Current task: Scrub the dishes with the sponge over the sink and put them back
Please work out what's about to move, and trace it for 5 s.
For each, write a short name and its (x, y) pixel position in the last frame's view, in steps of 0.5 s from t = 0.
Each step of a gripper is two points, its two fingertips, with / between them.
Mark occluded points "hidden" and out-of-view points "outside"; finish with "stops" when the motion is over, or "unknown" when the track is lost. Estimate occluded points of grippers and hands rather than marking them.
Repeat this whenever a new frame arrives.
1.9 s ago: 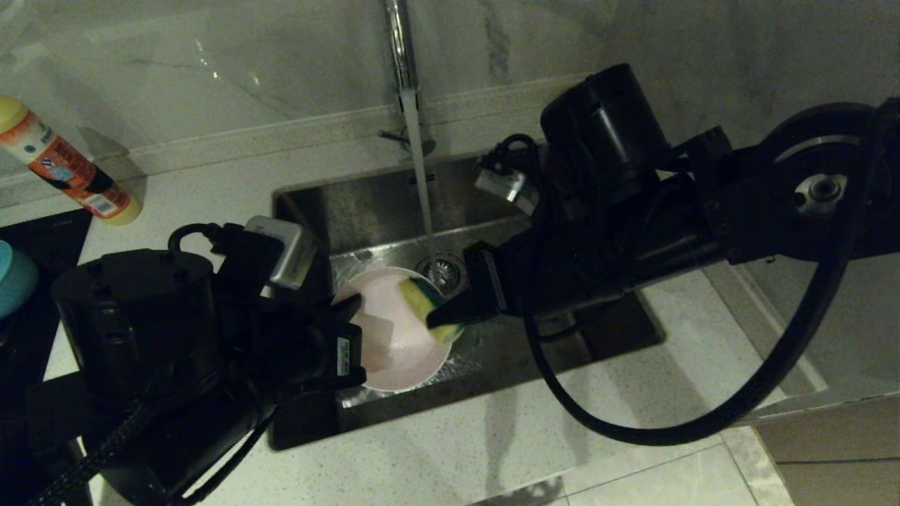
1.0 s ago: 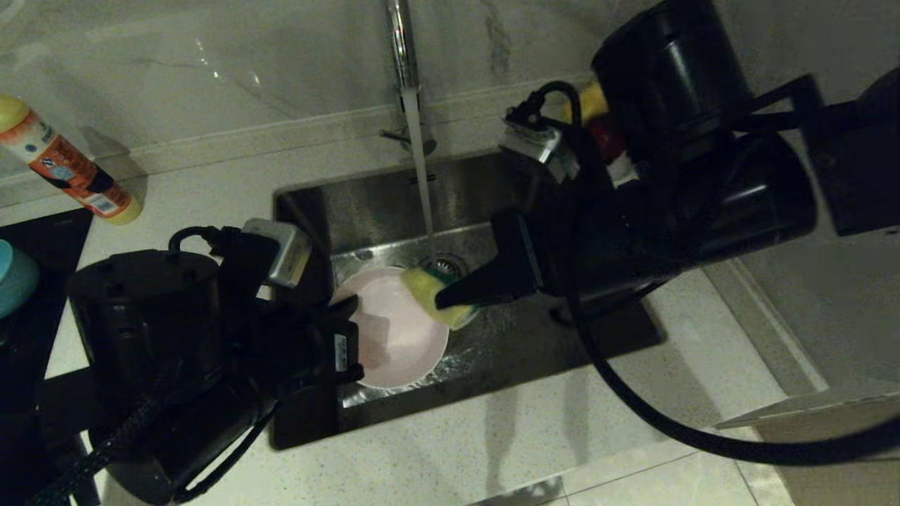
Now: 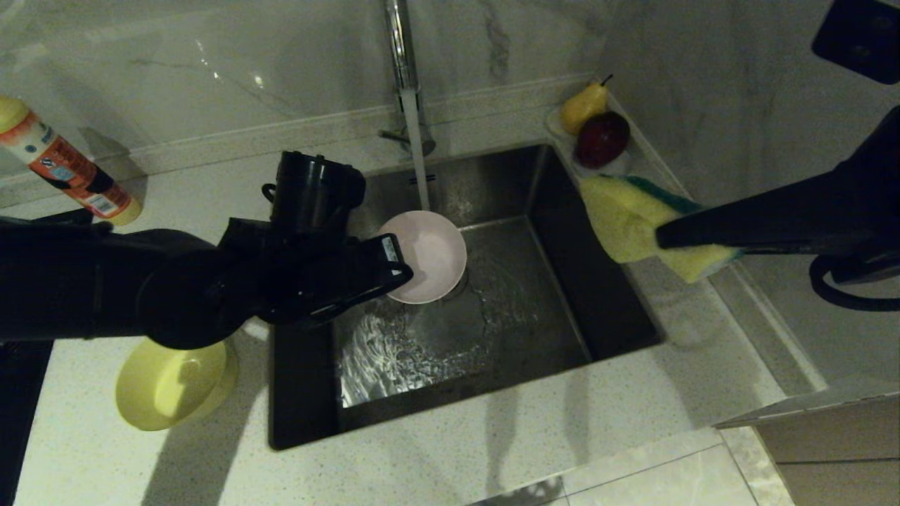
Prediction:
pink bowl: (420, 257) (421, 258) (422, 259) (415, 256) (378, 236) (341, 214) (312, 155) (282, 97) (270, 87) (283, 149) (248, 177)
yellow and green sponge: (660, 229) (658, 243) (656, 256) (656, 269) (661, 280) (664, 290) (652, 291) (639, 292) (632, 296) (634, 306) (639, 325)
robot's left gripper: (381, 264)/(382, 264) (381, 263)/(382, 263) (385, 267)/(386, 267) (387, 273)/(388, 272) (352, 255)/(353, 255) (299, 213)/(300, 213) (260, 141)/(262, 141) (221, 63)/(223, 63) (200, 40)/(202, 40) (222, 126)/(224, 126) (237, 177)/(239, 177)
robot's right gripper: (662, 244)/(662, 245) (655, 262)/(655, 263) (653, 283)/(653, 283) (660, 288)/(660, 289) (667, 300)/(667, 300) (669, 312)/(669, 313) (660, 321)/(660, 321) (640, 314)/(640, 315) (636, 309)/(636, 310) (638, 320)/(638, 321) (644, 345)/(644, 346)

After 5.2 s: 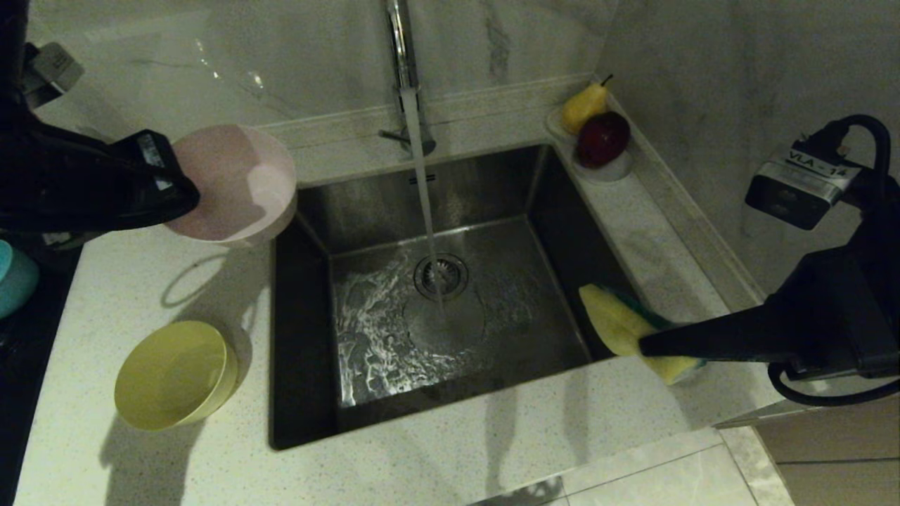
pink bowl: (229, 184) (121, 190) (97, 228) (97, 271) stops
yellow and green sponge: (641, 333) (649, 345) (656, 349) (666, 354) (677, 361) (686, 367) (687, 370) (683, 373) (680, 374) stops
robot's left gripper: (188, 203)/(190, 202) (71, 213)/(72, 212) (29, 272)/(30, 271) (58, 304)/(59, 303) (49, 309)/(75, 288) outside/(44, 239) (2, 245)/(3, 244) (35, 359)/(76, 343) (60, 402)/(136, 372) (65, 433)/(155, 399) (75, 442)/(168, 406)
robot's right gripper: (645, 354)/(645, 354) (653, 363)/(653, 364) (658, 368)/(658, 368) (673, 378)/(673, 379) (688, 380)/(688, 380) (693, 391)/(693, 391) (696, 396)/(696, 396) (690, 399)/(690, 399) (686, 398)/(686, 398) (683, 400)/(683, 401) (678, 397)/(678, 397)

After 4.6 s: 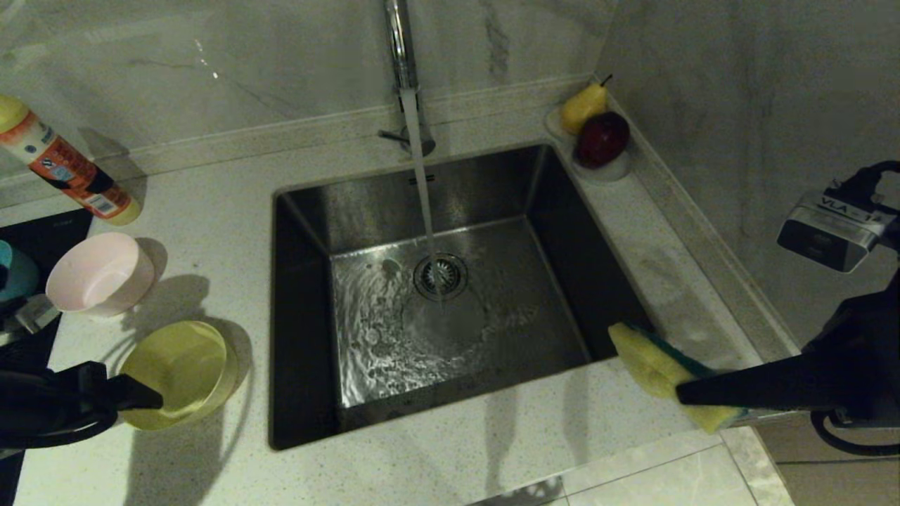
yellow bowl: (176, 375) (176, 375) (176, 375) (166, 380) (157, 330) (205, 274) (319, 231) (398, 256) (420, 264) (425, 261) (426, 257)
yellow and green sponge: (676, 377) (673, 373) (675, 369) (673, 366) (672, 371) (677, 381) (689, 392) (696, 395) (696, 396) (688, 391) (685, 388)
robot's left gripper: (65, 435)/(157, 400) (78, 443)/(170, 407) (84, 442)/(171, 407) (124, 410)/(140, 403) (126, 384)/(127, 384) (165, 286)/(166, 286) (283, 253)/(284, 253) (362, 275)/(363, 274) (383, 279)/(384, 279) (394, 272)/(394, 271) (391, 273)/(391, 272)
robot's right gripper: (682, 400)/(682, 400) (677, 396)/(678, 397) (682, 390)/(682, 391) (680, 387)/(681, 388) (679, 393)/(680, 393) (683, 402)/(683, 402) (695, 417)/(695, 417) (705, 422)/(705, 422) (704, 423)/(704, 423) (698, 420)/(698, 420) (693, 414)/(693, 414)

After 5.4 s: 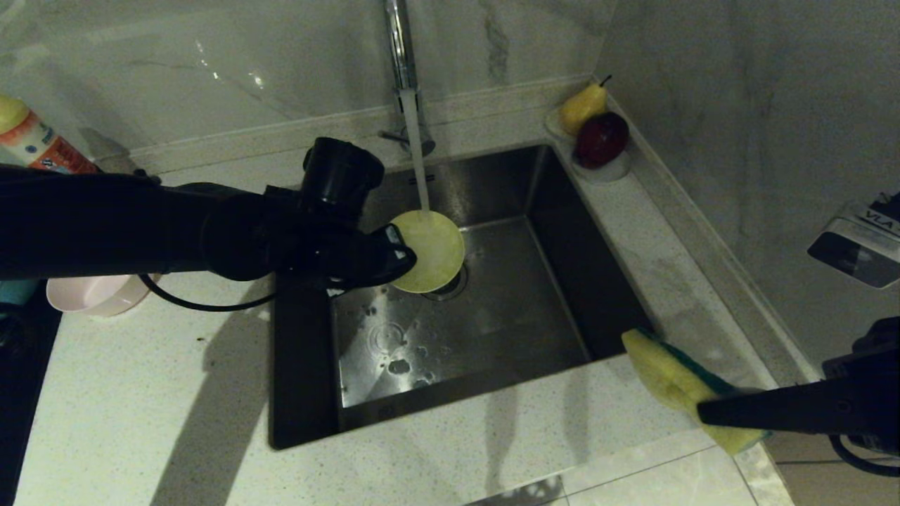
yellow bowl: (423, 252) (362, 205) (273, 107) (221, 33) (256, 96) (307, 182) (344, 226) (381, 270) (392, 291) (397, 308) (400, 326)
yellow and green sponge: (695, 391) (705, 385) (711, 385) (713, 391) (717, 381) (699, 367) (589, 356) (478, 344) (442, 344) (425, 348) (411, 344)
robot's left gripper: (386, 266)/(387, 266) (322, 217)/(322, 217) (235, 120)/(236, 120) (170, 33)/(171, 33) outside (284, 207)/(285, 206) (337, 290)/(338, 290) (351, 278)/(352, 278) (369, 285)/(370, 285) (372, 297)/(373, 297) (366, 312)/(366, 312)
robot's right gripper: (703, 418)/(703, 418) (712, 412)/(712, 412) (721, 413)/(721, 413) (723, 418)/(723, 418) (724, 424)/(724, 424) (739, 395)/(738, 395) (667, 419)/(666, 418) (471, 373)/(472, 373) (406, 365)/(408, 365) (404, 373)/(405, 373) (401, 365)/(403, 365)

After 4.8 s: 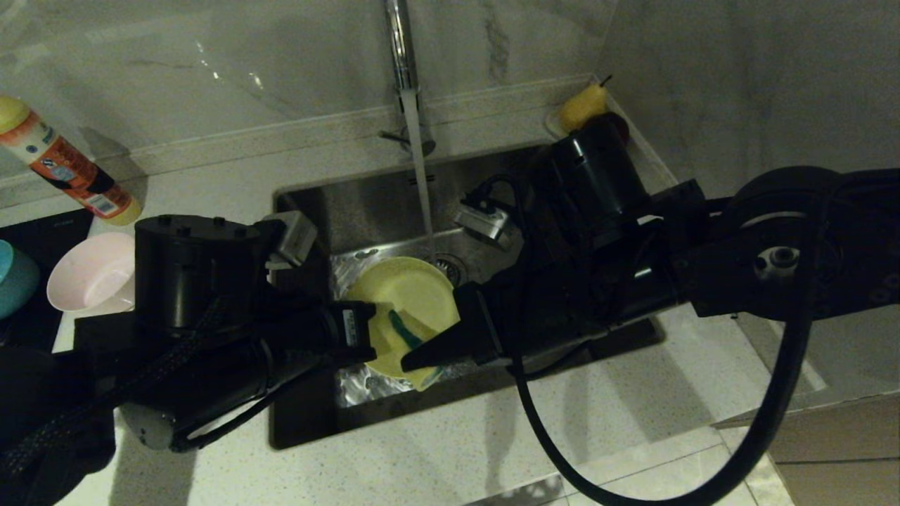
yellow bowl: (399, 318) (401, 339) (400, 346) (398, 343) (396, 329) (395, 322) (396, 314) (394, 320) (390, 320) (386, 319) (378, 313)
yellow and green sponge: (415, 350) (406, 335) (407, 327) (414, 331) (425, 349) (412, 356) (395, 367) (404, 322) (406, 308) (419, 318) (417, 320)
robot's left gripper: (367, 309)/(368, 309) (366, 318)/(367, 318) (363, 324)/(364, 325) (360, 323)/(361, 323) (356, 307)/(357, 308) (356, 308)/(357, 308) (359, 298)/(360, 298) (356, 304)/(357, 304) (351, 305)/(352, 305) (346, 302)/(347, 302) (338, 296)/(339, 296)
robot's right gripper: (403, 372)/(404, 372) (398, 356)/(400, 356) (398, 348)/(399, 348) (409, 352)/(411, 352) (426, 376)/(427, 376) (397, 379)/(399, 379) (388, 395)/(389, 395) (395, 342)/(396, 342) (396, 326)/(397, 326) (413, 343)/(415, 343) (416, 354)/(418, 354)

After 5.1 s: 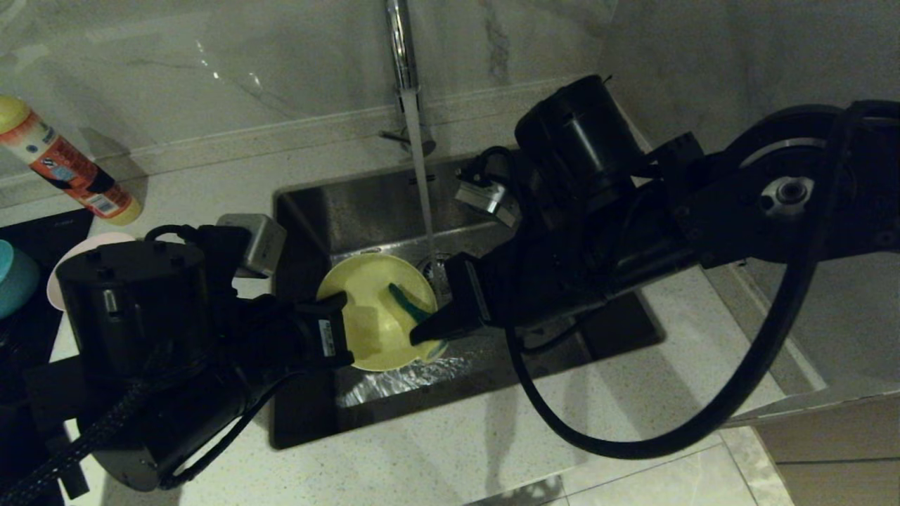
yellow bowl: (377, 312) (375, 317) (373, 332) (359, 316) (351, 299) (390, 276) (417, 263) (422, 262) (420, 269) (415, 269) (402, 266)
yellow and green sponge: (416, 320) (401, 291) (398, 295) (450, 282) (542, 291) (615, 318) (635, 323) (648, 328) stops
robot's left gripper: (337, 297)/(338, 297) (336, 302)/(337, 302) (334, 315)/(335, 315) (327, 303)/(328, 303) (302, 303)/(303, 303) (358, 286)/(359, 285) (386, 273)/(386, 273) (388, 273)/(388, 273) (387, 282)/(388, 281) (383, 283)/(384, 282) (359, 274)/(359, 273)
robot's right gripper: (411, 346)/(413, 346) (389, 302)/(390, 303) (386, 295)/(387, 295) (419, 299)/(421, 299) (553, 312)/(554, 313) (619, 341)/(620, 341) (635, 356)/(635, 356) (653, 352)/(653, 352) (660, 350)/(660, 350) (665, 350)/(664, 350) (655, 361)/(656, 361)

